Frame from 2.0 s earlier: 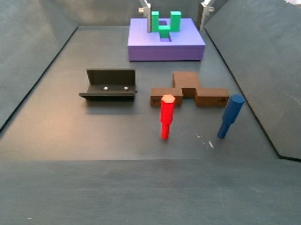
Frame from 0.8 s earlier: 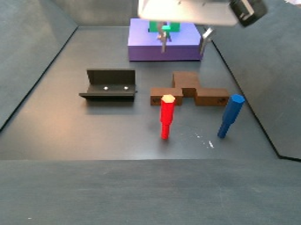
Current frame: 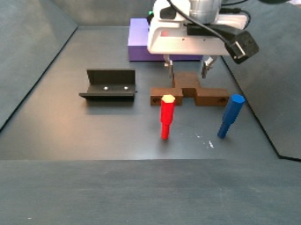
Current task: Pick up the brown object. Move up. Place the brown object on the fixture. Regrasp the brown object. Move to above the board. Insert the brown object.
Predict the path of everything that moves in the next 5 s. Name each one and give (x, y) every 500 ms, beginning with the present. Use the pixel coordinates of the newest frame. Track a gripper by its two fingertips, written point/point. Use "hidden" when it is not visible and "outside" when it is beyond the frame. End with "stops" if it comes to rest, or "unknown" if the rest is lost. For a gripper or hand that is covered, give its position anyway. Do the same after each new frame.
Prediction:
brown T-shaped block: (188, 90) (188, 90) (191, 90) (193, 91) (194, 92) (194, 92) (192, 77) (175, 59) (152, 49) (133, 47) (117, 51)
gripper: (170, 75)/(200, 77) (170, 80)/(201, 81) (179, 83)/(193, 83) (180, 83)/(194, 83) (181, 84)/(194, 84) (180, 84)/(194, 84) (182, 68)/(197, 69) (163, 51)/(178, 52) (144, 39)/(159, 41) (127, 34)/(143, 37) (113, 34)/(128, 37)

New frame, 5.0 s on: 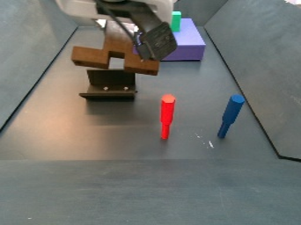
brown T-shaped block: (117, 51) (111, 64) (105, 75) (109, 77) stops
gripper: (113, 34)/(128, 37) (106, 43)/(121, 45) (97, 57)/(112, 58) (105, 60)/(119, 61) (92, 47)/(126, 51) (83, 36)/(119, 41) (80, 36)/(117, 40) (80, 33)/(117, 37) (84, 29)/(121, 32) (85, 46)/(121, 46) (88, 50)/(123, 50)

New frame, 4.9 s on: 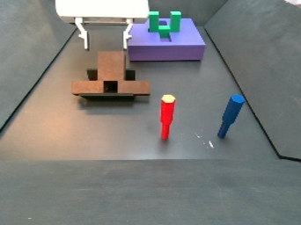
brown T-shaped block: (111, 78) (111, 78) (111, 78) (111, 78) (111, 78) (110, 77) (108, 77) (107, 76) (108, 75) (107, 72) hidden
gripper: (87, 49)/(123, 49) (92, 55)/(126, 55) (95, 59)/(129, 59) (94, 61)/(128, 61) (93, 64)/(127, 64) (93, 65)/(126, 66) (102, 64)/(117, 65) (100, 65)/(115, 65) (102, 65)/(117, 65) (96, 43)/(113, 43) outside

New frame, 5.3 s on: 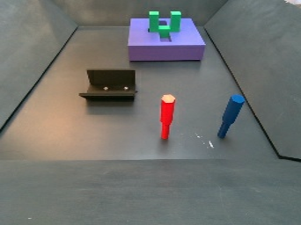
brown T-shaped block: hidden hidden hidden hidden hidden hidden hidden (166, 1) (164, 3) (164, 4) (164, 7)

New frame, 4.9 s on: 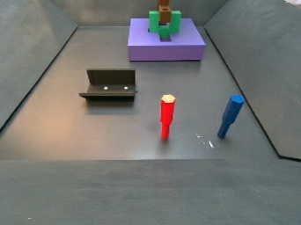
brown T-shaped block: (164, 8) (164, 6) (165, 5) (164, 8) (164, 8) (166, 9) (167, 13) (166, 16) (163, 19) (164, 23) (166, 24)
gripper: outside outside outside outside outside outside outside outside outside/(162, 1) (162, 2)/(164, 5) (165, 4)/(166, 8)

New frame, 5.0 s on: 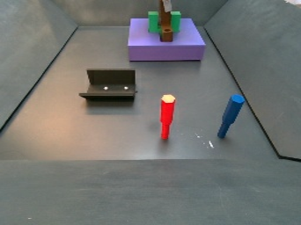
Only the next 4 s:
gripper: (165, 4)/(166, 8) (163, 5)/(164, 9) (163, 5)/(164, 9) (165, 5)/(166, 9) (164, 4)/(165, 8) (163, 3)/(164, 7) (163, 4)/(164, 8) (164, 6)/(166, 10) (165, 10)/(166, 14)

